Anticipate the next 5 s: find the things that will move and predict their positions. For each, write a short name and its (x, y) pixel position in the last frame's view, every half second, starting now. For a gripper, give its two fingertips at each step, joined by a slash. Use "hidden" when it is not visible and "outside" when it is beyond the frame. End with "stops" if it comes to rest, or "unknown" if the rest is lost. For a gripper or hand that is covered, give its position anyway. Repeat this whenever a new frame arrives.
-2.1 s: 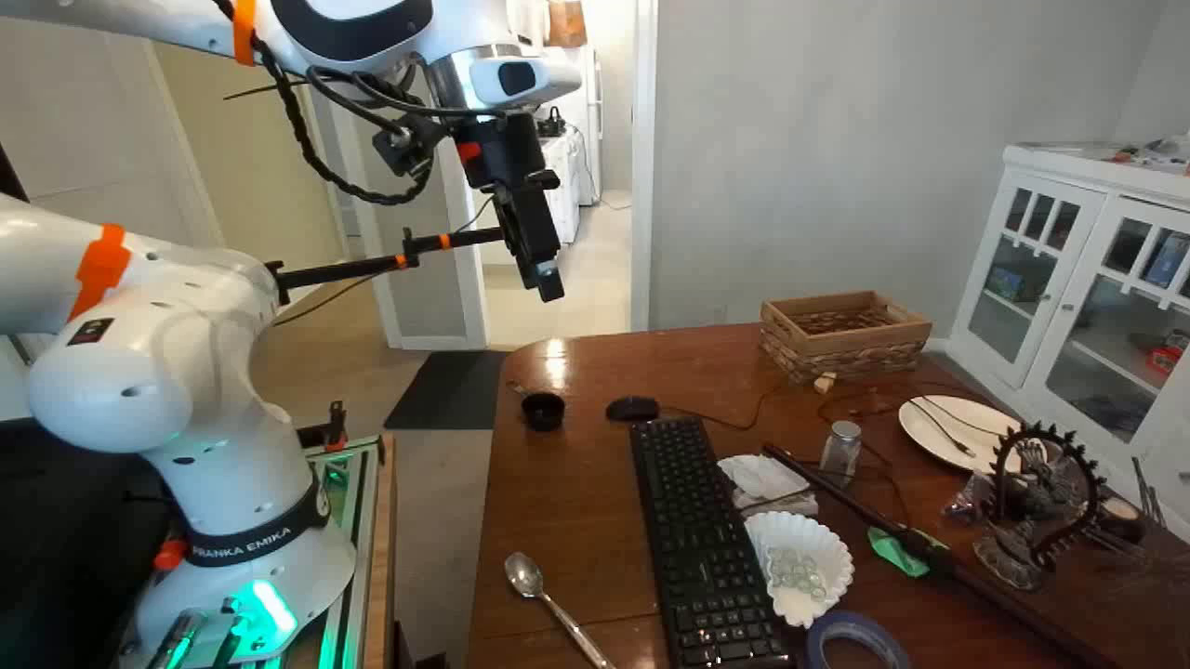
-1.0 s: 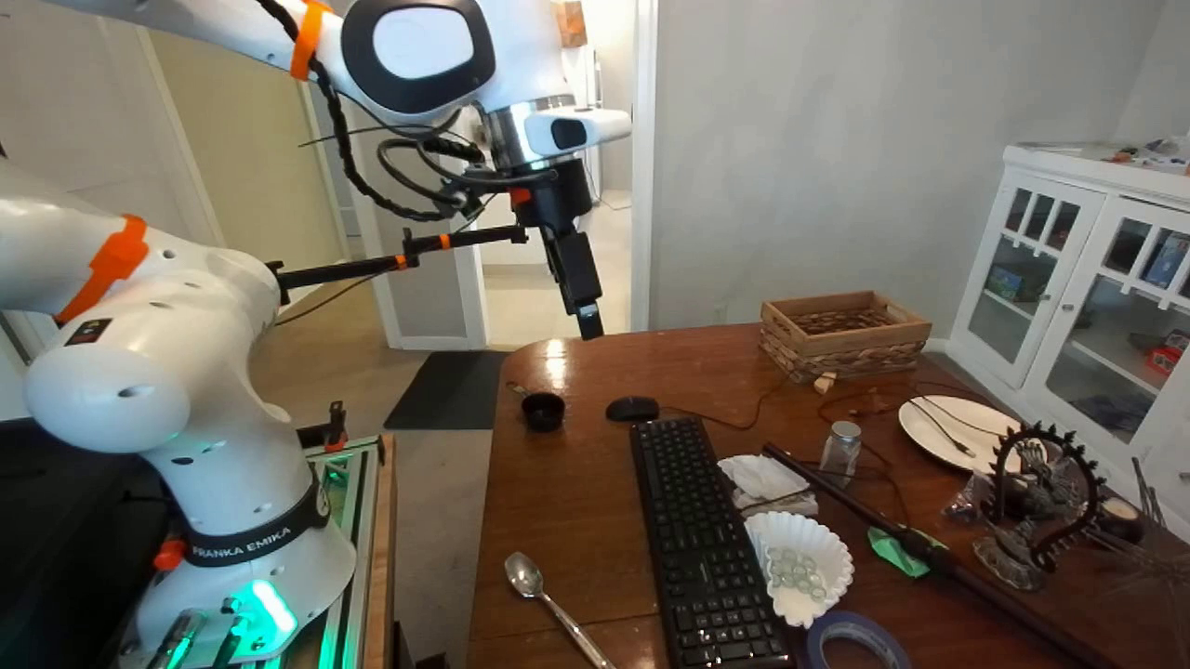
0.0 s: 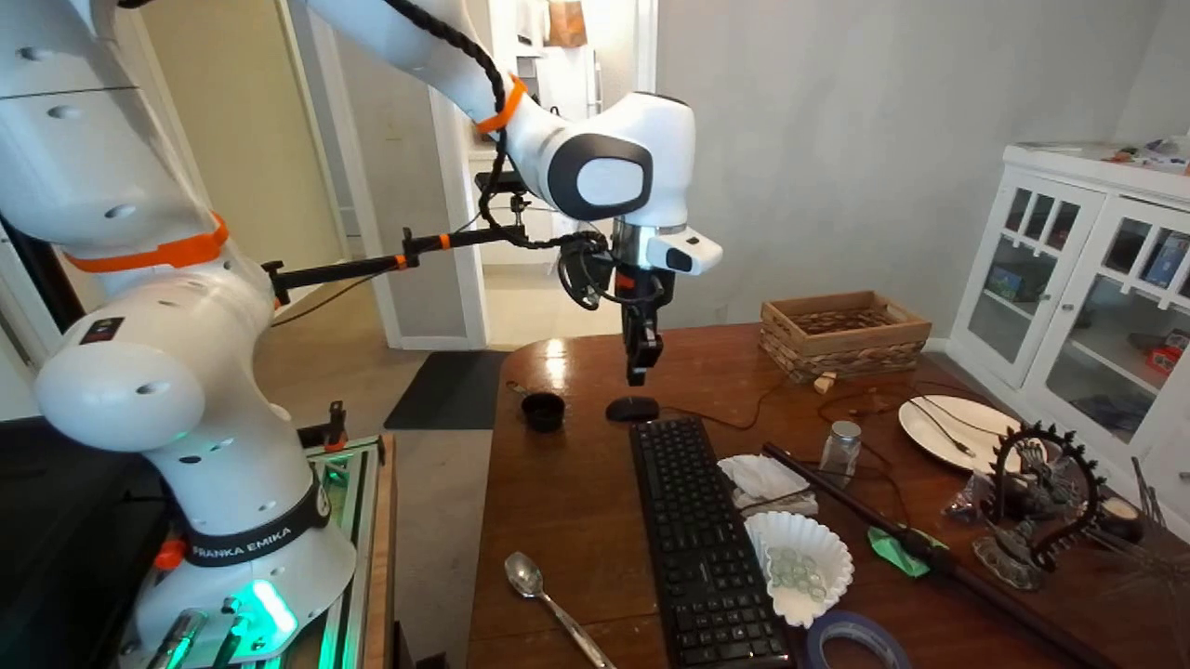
gripper: (637, 386)/(635, 381) (649, 406)/(649, 406) (653, 419)/(653, 419) (657, 420)/(657, 420) (661, 433)/(660, 433) (665, 438)/(665, 438) (670, 439)/(670, 438) (672, 440)/(672, 440) stops

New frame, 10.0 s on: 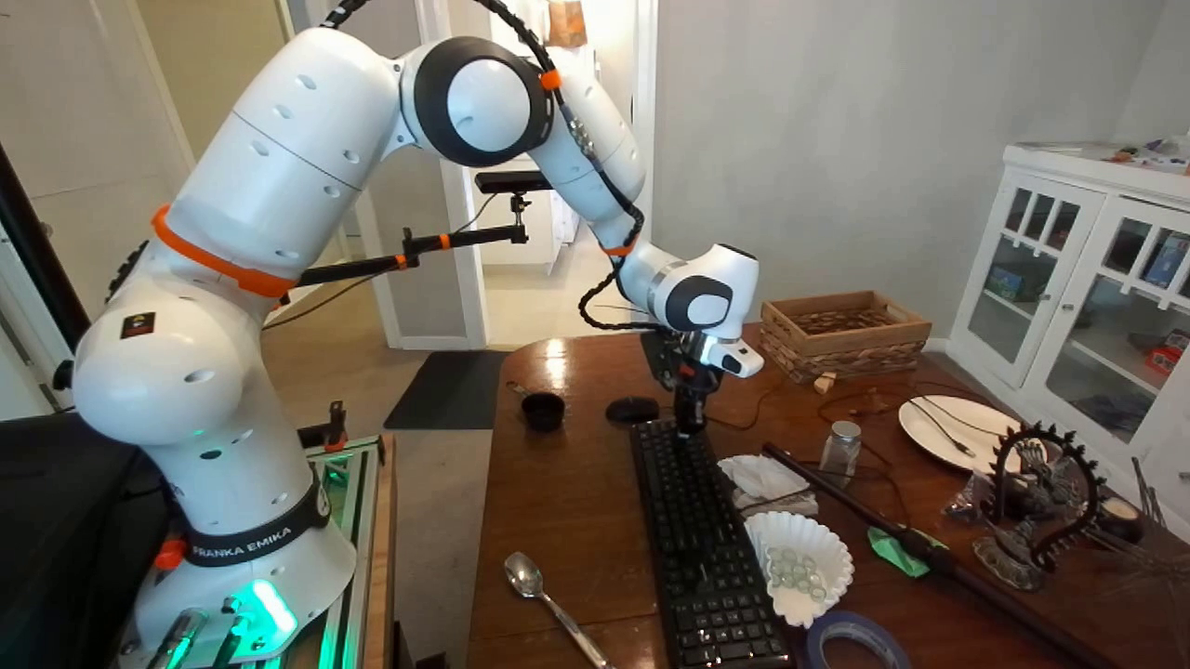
gripper: (679, 447)/(679, 446) (679, 446)/(679, 446) (674, 434)/(674, 434) (676, 441)/(676, 440) (676, 449)/(676, 449) (677, 451)/(677, 451) (679, 456)/(679, 455) (680, 457)/(680, 456) (675, 443)/(675, 443) (672, 450)/(672, 450) (678, 470)/(678, 470)

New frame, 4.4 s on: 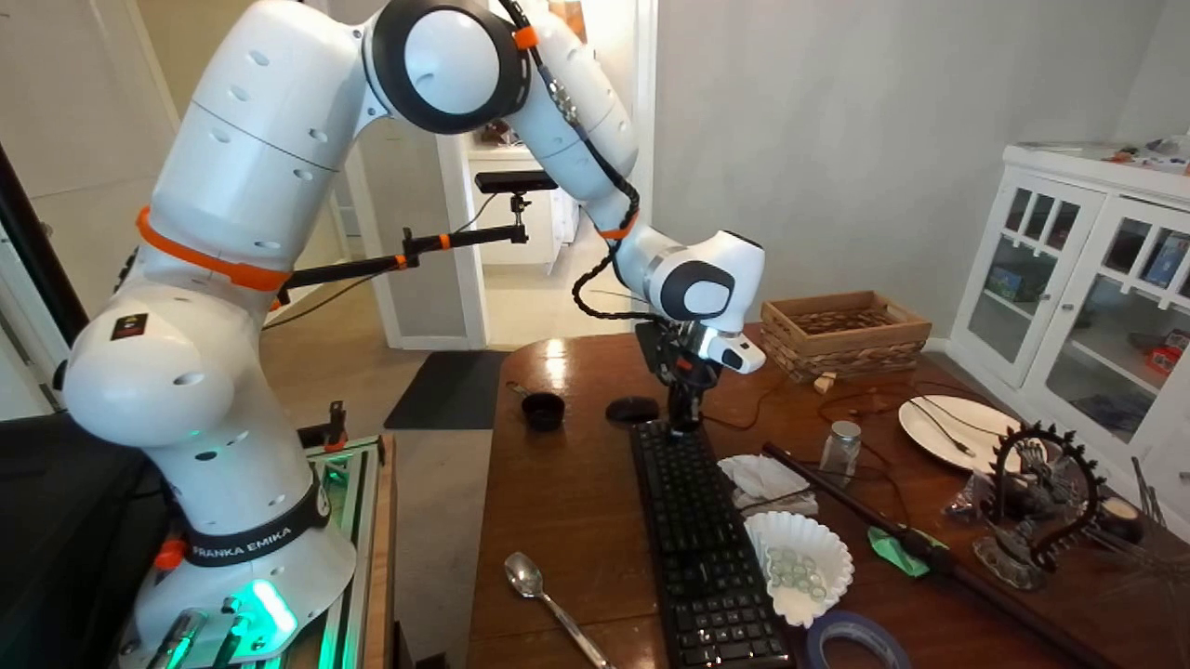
gripper: (671, 445)/(671, 444) (676, 468)/(676, 468) (681, 473)/(681, 473) (685, 475)/(685, 474) stops

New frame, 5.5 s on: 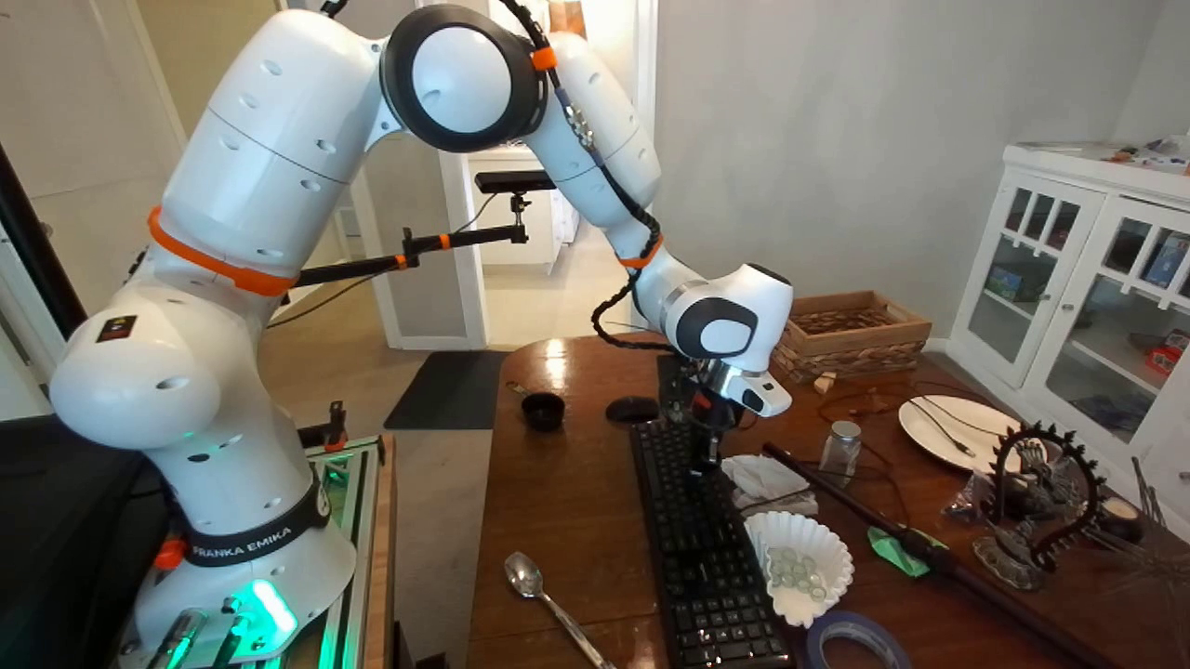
gripper: (690, 484)/(690, 483) (687, 486)/(687, 486) (688, 489)/(688, 489) (679, 475)/(679, 475) (667, 460)/(667, 459) stops

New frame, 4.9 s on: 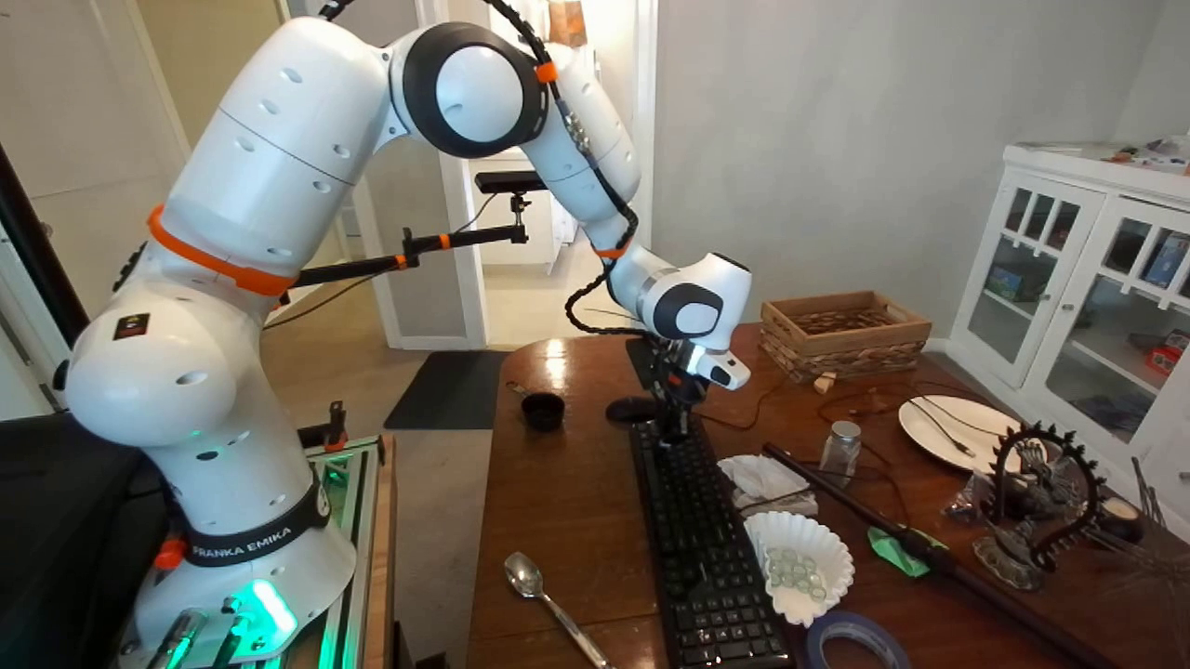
gripper: (659, 455)/(659, 455) (659, 454)/(659, 453) (664, 446)/(664, 446) (665, 469)/(665, 468) (671, 477)/(671, 477) (674, 478)/(674, 478) (678, 485)/(678, 484) stops

